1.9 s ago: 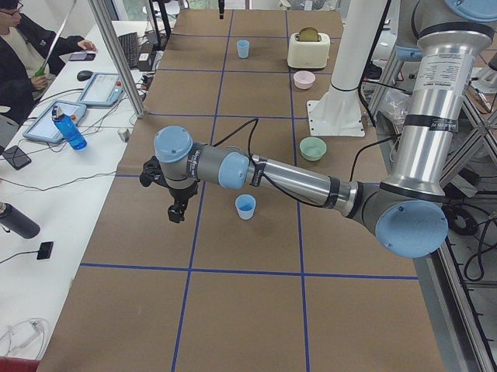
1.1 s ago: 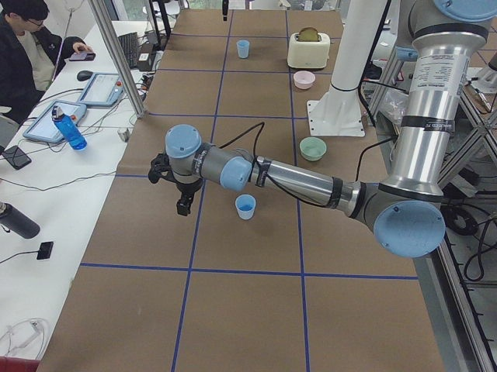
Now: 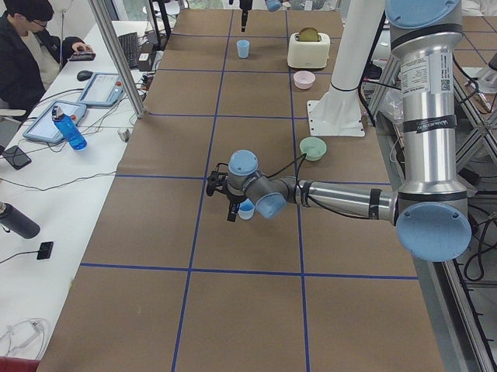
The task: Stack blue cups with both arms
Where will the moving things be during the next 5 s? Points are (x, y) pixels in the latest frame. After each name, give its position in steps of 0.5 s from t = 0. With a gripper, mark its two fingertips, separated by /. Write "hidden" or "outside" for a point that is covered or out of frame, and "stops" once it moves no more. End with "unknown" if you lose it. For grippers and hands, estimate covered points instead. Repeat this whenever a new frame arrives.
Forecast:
light blue cup: (245, 207) (245, 207) (245, 207) (243, 200) (241, 183) (239, 150) (240, 121) (240, 115) (239, 115) (239, 113) (239, 109)
robot's left gripper: (231, 218)/(237, 198) (239, 222)/(245, 202) (242, 222)/(246, 205) (244, 214)/(244, 212) (241, 188)/(241, 187) (238, 150)/(238, 149) (240, 125)/(240, 124) (240, 120)/(240, 119) (239, 120)/(239, 119) (239, 119)/(239, 119) (239, 113)/(239, 112)
robot's right gripper: (244, 31)/(245, 25) (244, 31)/(245, 25) (244, 31)/(245, 25) (243, 31)/(244, 25) (238, 35)/(239, 29) (237, 39)/(239, 33) (239, 42)/(241, 37) (242, 42)/(243, 36) (244, 43)/(245, 38) (244, 45)/(244, 44) (241, 41)/(241, 41)

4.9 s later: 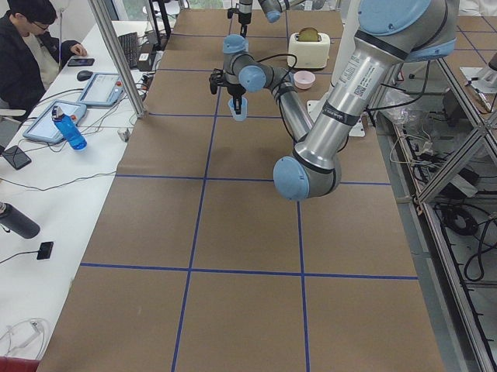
light blue cup: (242, 48) (230, 45) (222, 42) (221, 41) (220, 40) (218, 40) (216, 46) (226, 69) (232, 79) (238, 89) (240, 92)
robot's left gripper: (239, 114)/(239, 114) (240, 111)/(240, 111) (240, 112)/(240, 112) (242, 114)/(242, 114) (242, 115)/(242, 113) (238, 114)/(239, 100) (214, 133)/(220, 116) (197, 160)/(206, 141) (194, 176)/(205, 156) stops
robot's right gripper: (244, 43)/(244, 43) (229, 38)/(229, 38) (223, 38)/(223, 38) (222, 37)/(222, 37) (222, 36)/(222, 36) (220, 34)/(220, 34) (219, 44)/(219, 44) (231, 67)/(232, 67) (238, 78)/(238, 77) (241, 85)/(241, 84) (244, 87)/(244, 86)

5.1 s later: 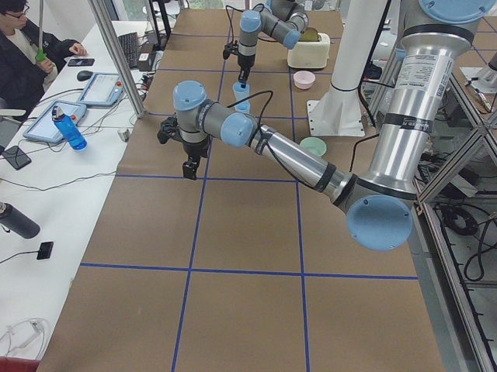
light blue cup: (241, 93) (241, 95) (241, 97) (241, 102) (242, 106) stops
robot's left gripper: (194, 178)/(204, 158) (194, 178)/(204, 158) (194, 178)/(204, 158) (194, 179)/(205, 159) (194, 179)/(205, 159) (194, 179)/(205, 159) (192, 186)/(203, 166) (185, 202)/(197, 180) (182, 217)/(195, 193) (191, 231)/(202, 205) (193, 233)/(204, 208)
robot's right gripper: (244, 87)/(244, 87) (244, 89)/(244, 89) (243, 91)/(243, 91) (243, 93)/(243, 92) (242, 94)/(242, 93) (234, 91)/(238, 83) (220, 51)/(223, 42) (218, 19)/(219, 11) (219, 11)/(220, 3) (223, 8)/(223, 2) (222, 7)/(222, 0)

